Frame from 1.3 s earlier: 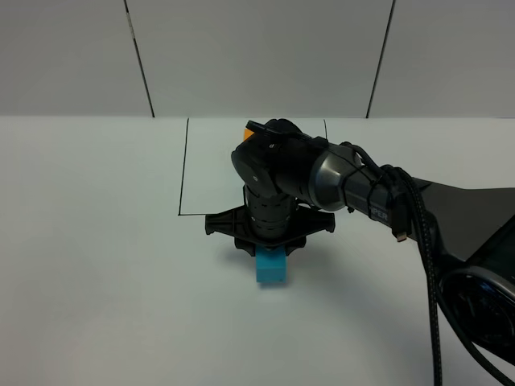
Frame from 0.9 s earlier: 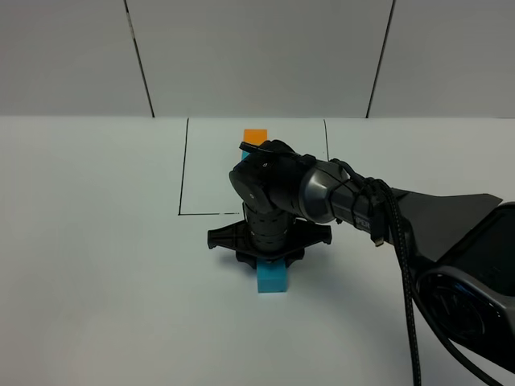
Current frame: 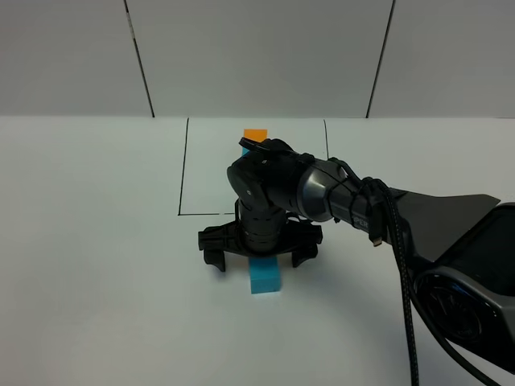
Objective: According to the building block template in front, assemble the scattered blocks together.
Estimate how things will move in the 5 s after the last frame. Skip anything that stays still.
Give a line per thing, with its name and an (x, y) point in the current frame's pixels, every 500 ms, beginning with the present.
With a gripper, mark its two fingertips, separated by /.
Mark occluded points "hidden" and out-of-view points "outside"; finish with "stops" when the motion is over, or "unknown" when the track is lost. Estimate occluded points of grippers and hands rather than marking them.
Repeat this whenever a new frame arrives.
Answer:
black robot gripper: (223, 271)/(295, 267) (210, 225)/(285, 221) (325, 155)/(398, 163) (450, 122)/(496, 130) outside outside outside outside outside outside outside

